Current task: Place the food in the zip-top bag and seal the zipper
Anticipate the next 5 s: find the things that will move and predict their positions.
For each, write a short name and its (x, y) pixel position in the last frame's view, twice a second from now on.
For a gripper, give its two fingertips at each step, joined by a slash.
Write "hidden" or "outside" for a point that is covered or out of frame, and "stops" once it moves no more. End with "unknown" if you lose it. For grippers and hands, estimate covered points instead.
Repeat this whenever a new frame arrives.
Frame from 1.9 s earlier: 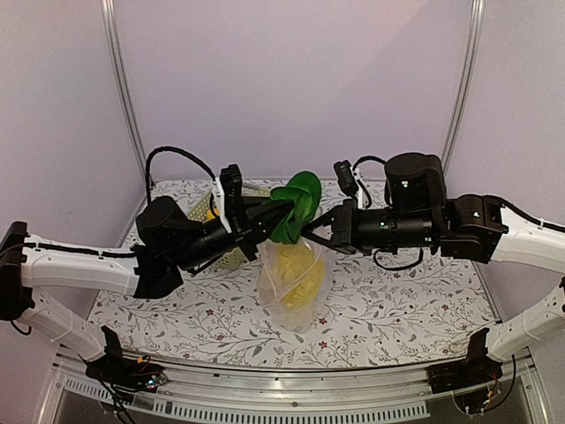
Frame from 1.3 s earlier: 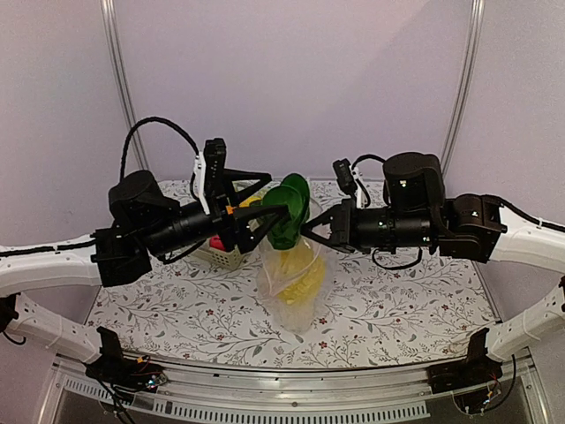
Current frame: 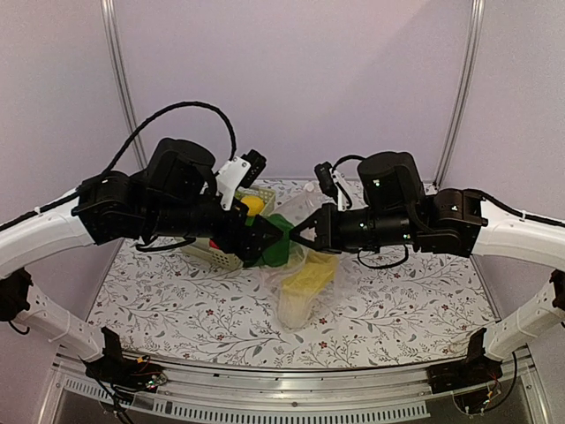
green and white bok choy: (276, 239) (275, 246) (272, 243) (258, 214) (244, 185) (230, 213) (216, 252) (226, 260) (236, 253) (243, 249) (249, 252)
clear zip-top bag: (305, 261) (305, 262) (307, 257) (315, 227) (324, 198) (308, 224) (288, 261) (285, 265) (281, 260) stops
yellow napa cabbage: (305, 286) (306, 286) (308, 280) (317, 244) (326, 207) (310, 233) (290, 270) (286, 275) (283, 269) (281, 266) (281, 264)
robot's left gripper: (248, 211)/(281, 235) (236, 230)/(267, 245) (247, 246)/(254, 248) (238, 216)/(238, 216) (208, 180)/(208, 180) (197, 216)/(197, 216) (181, 249)/(181, 249) (198, 257)/(198, 257) (210, 249)/(210, 249) (220, 242)/(220, 242) (231, 243)/(231, 243)
robot's right gripper: (290, 236)/(290, 236) (292, 238)/(292, 238) (291, 239)/(292, 239) (317, 210)/(317, 210) (342, 164)/(342, 164) (305, 276)/(305, 276) (293, 271)/(294, 271) (292, 264)/(292, 264) (285, 255)/(286, 255) (277, 253)/(277, 253) (264, 254)/(264, 254)

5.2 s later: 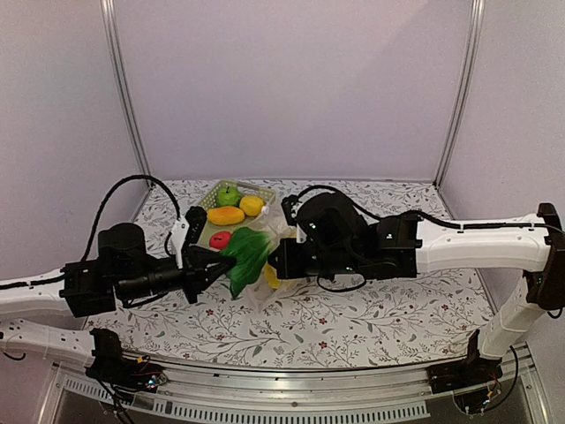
green and white bok choy: (252, 255) (279, 307) (316, 327) (315, 327) (315, 327) (313, 327) (309, 320) (303, 305) (292, 292) (277, 285) (269, 280)
clear zip-top bag: (277, 261) (294, 270) (300, 272) (300, 272) (300, 272) (300, 272) (299, 273) (298, 274) (295, 277) (291, 279) (285, 278)
yellow napa cabbage: (282, 263) (301, 262) (309, 261) (309, 261) (309, 261) (309, 261) (309, 260) (310, 258) (306, 257) (294, 261) (288, 263)
robot's left gripper: (235, 261)/(235, 261) (246, 294)/(259, 313) (254, 289)/(277, 294) (244, 290)/(272, 296) (246, 303)/(266, 306) (260, 305)/(264, 305) (268, 302)/(269, 302) (270, 302)/(271, 302) (272, 304)/(272, 304) (268, 310)/(268, 310) (266, 314)/(267, 314)
robot's right gripper: (270, 259)/(271, 259) (302, 280)/(302, 280) (316, 316)/(332, 302) (322, 324)/(357, 310) (299, 343)/(339, 335) (309, 344)/(323, 342) (313, 347)/(315, 346) (317, 336)/(318, 335) (305, 310)/(307, 310) (291, 301)/(293, 301) (269, 294)/(271, 294)

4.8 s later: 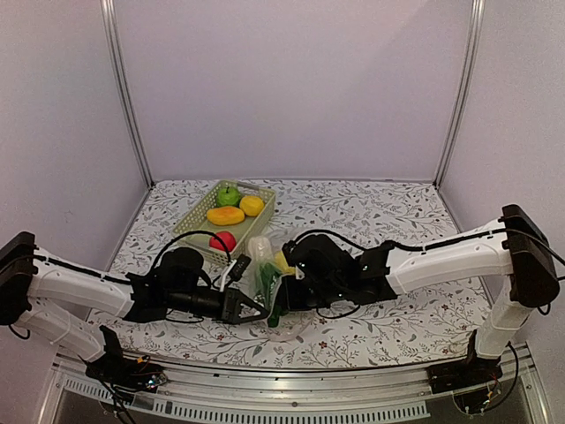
green and white bok choy: (269, 281) (268, 277) (266, 272) (267, 274) (267, 267) (269, 243) (282, 222) (278, 239) (275, 254) stops
clear zip-top bag: (287, 281) (283, 273) (279, 265) (279, 264) (280, 257) (285, 233) (319, 225) (309, 236) (301, 247) (301, 248) (298, 252)
yellow napa cabbage: (288, 263) (290, 263) (293, 261) (293, 261) (293, 258) (293, 246) (330, 254) (316, 262) (303, 269) stops
robot's left gripper: (266, 315)/(267, 315) (262, 310)/(263, 310) (245, 285)/(245, 284) (243, 285)/(243, 285) (243, 285)/(244, 284) (251, 265)/(252, 264) (248, 175)/(248, 174) (260, 225)/(260, 224) (256, 225)/(257, 225) (256, 223)/(257, 223) (259, 227)/(259, 226)
robot's right gripper: (276, 297)/(278, 297) (261, 289)/(274, 289) (272, 297)/(297, 291) (326, 283)/(355, 278) (311, 285)/(337, 280) (315, 259)/(316, 259) (360, 149)/(361, 149) (348, 222)/(351, 222) (341, 206)/(362, 202) (304, 210)/(327, 202) (301, 234)/(322, 227)

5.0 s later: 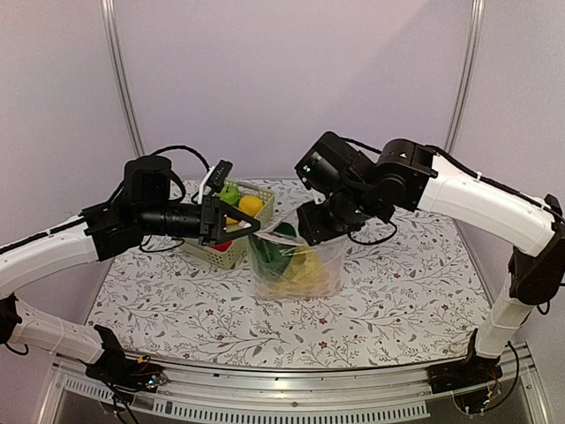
green and white bok choy: (275, 255) (273, 260) (272, 262) (275, 253) (277, 257) (279, 263) (280, 264) (279, 266) (274, 269) (272, 268) (265, 257)
clear zip-top bag: (298, 252) (295, 261) (294, 263) (304, 251) (303, 257) (303, 264) (303, 265) (303, 267) (301, 268) (302, 267) (296, 256)
yellow napa cabbage: (302, 271) (301, 277) (301, 277) (313, 260) (312, 270) (310, 276) (310, 277) (310, 279) (308, 282) (310, 278) (304, 265)
robot's left gripper: (258, 227)/(259, 226) (262, 231)/(263, 231) (262, 233)/(263, 232) (248, 228)/(248, 228) (255, 232)/(256, 231) (266, 238)/(267, 238) (266, 238)/(267, 238) (266, 239)/(267, 238) (266, 240)/(266, 239) (265, 240)/(265, 240) (247, 231)/(247, 231)
robot's right gripper: (302, 231)/(323, 225) (297, 252)/(319, 245) (299, 253)/(305, 251) (317, 231)/(317, 230) (318, 232)/(323, 231) (307, 249)/(320, 245) (299, 249)/(311, 245) (300, 260)/(312, 256) (293, 266)/(311, 260) (304, 266)/(306, 265) (308, 235)/(309, 235)

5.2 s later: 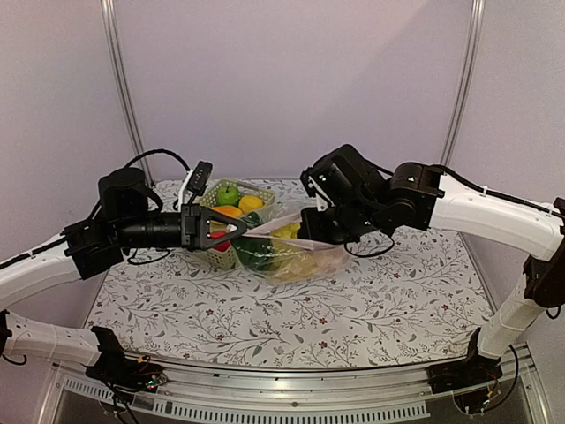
green and white bok choy: (260, 249) (277, 272) (281, 267) (283, 275) (289, 254) (291, 260) (278, 278) (281, 272) (297, 261) (305, 253) (307, 253)
clear zip-top bag: (291, 247) (303, 273) (304, 271) (309, 276) (320, 258) (322, 265) (308, 285) (312, 277) (327, 262) stops
yellow napa cabbage: (299, 255) (305, 291) (306, 295) (310, 296) (324, 269) (330, 279) (306, 306) (308, 303) (321, 295) (328, 281) (331, 276)
robot's left gripper: (244, 227)/(244, 226) (257, 230)/(257, 230) (267, 215)/(267, 214) (274, 235)/(274, 235) (266, 236)/(267, 236) (269, 229)/(270, 229) (278, 229)/(278, 228) (266, 225)/(274, 225) (223, 196)/(238, 212) (260, 250)/(285, 258) (263, 271)/(287, 274)
robot's right gripper: (303, 236)/(305, 235) (283, 243)/(312, 235) (293, 232)/(327, 222) (295, 248)/(335, 235) (280, 227)/(319, 223) (277, 228)/(310, 224) (256, 253)/(290, 245) (267, 200)/(308, 206) (284, 165)/(325, 180) (309, 183)/(351, 187) (354, 255)/(384, 258)

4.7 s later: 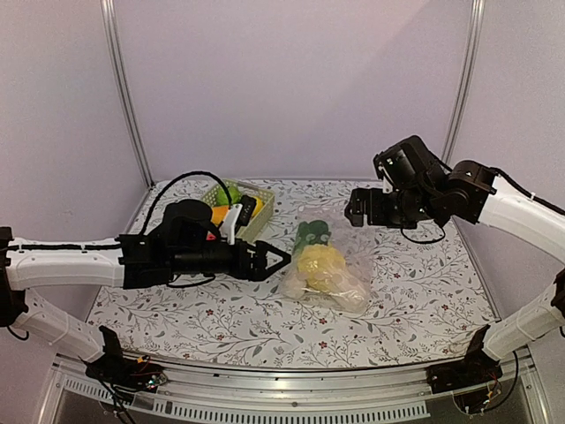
green and white bok choy: (307, 253) (307, 253) (308, 254) (309, 256) (309, 256) (309, 255) (318, 255) (342, 260) (348, 267) (331, 272) (320, 276)
clear zip-top bag: (328, 261) (328, 261) (326, 267) (324, 275) (324, 275) (324, 273) (332, 271) (353, 267) (358, 267) (342, 274) (332, 278)
yellow napa cabbage: (331, 276) (331, 276) (313, 279) (293, 281) (293, 281) (293, 280) (308, 278) (353, 276) (380, 279) (365, 285) (355, 289)
robot's left gripper: (265, 255)/(290, 260) (260, 274)/(285, 275) (243, 265)/(267, 265) (235, 276)/(260, 276) (237, 283)/(263, 282) (232, 278)/(256, 274) (223, 258)/(244, 251) (223, 256)/(242, 249) (223, 271)/(241, 262) (237, 274)/(256, 263) (252, 267)/(266, 257)
robot's right gripper: (347, 212)/(385, 215) (345, 271)/(372, 274) (303, 305)/(330, 300) (282, 272)/(314, 268) (374, 252)/(398, 263) (374, 257)/(382, 262) (390, 199)/(390, 199) (390, 194)/(390, 194) (306, 257)/(307, 257) (269, 279)/(270, 279) (268, 281)/(268, 281)

